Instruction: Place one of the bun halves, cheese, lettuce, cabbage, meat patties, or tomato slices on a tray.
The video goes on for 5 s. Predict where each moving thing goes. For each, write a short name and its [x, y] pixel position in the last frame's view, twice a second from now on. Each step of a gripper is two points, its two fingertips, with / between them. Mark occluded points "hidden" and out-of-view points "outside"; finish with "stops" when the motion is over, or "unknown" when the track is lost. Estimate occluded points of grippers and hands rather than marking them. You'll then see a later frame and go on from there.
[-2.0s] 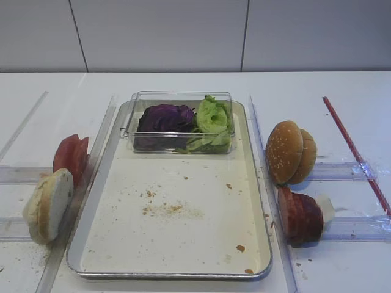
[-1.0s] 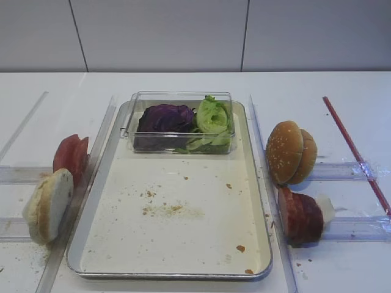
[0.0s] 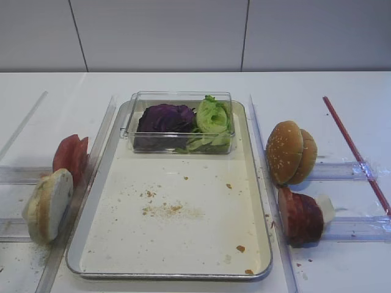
plain bun half: [56, 205] [56, 205] [56, 205] [56, 205] [59, 204] [57, 203] [57, 197] [64, 186] [100, 198] [137, 206] [166, 207]
robot's left gripper: outside outside/[22, 182] [40, 185]/[74, 189] [52, 185]/[85, 190] [64, 192]/[88, 196] [63, 192]/[71, 194] [61, 185]/[67, 186] [58, 170]/[65, 171] [98, 182]/[104, 182] [149, 192]/[154, 191] [175, 194]/[178, 192]

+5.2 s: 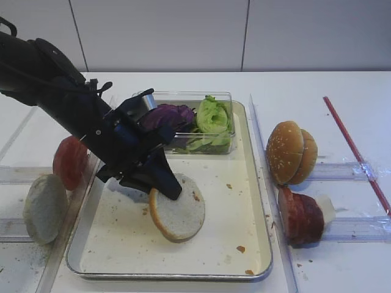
robot's left gripper: [175, 199]/[178, 197] [176, 195]/[180, 194] [164, 192]/[179, 183] [152, 178]/[170, 170] [156, 156]/[174, 149] [120, 120]/[142, 116] [48, 91]/[72, 90] outside outside outside outside

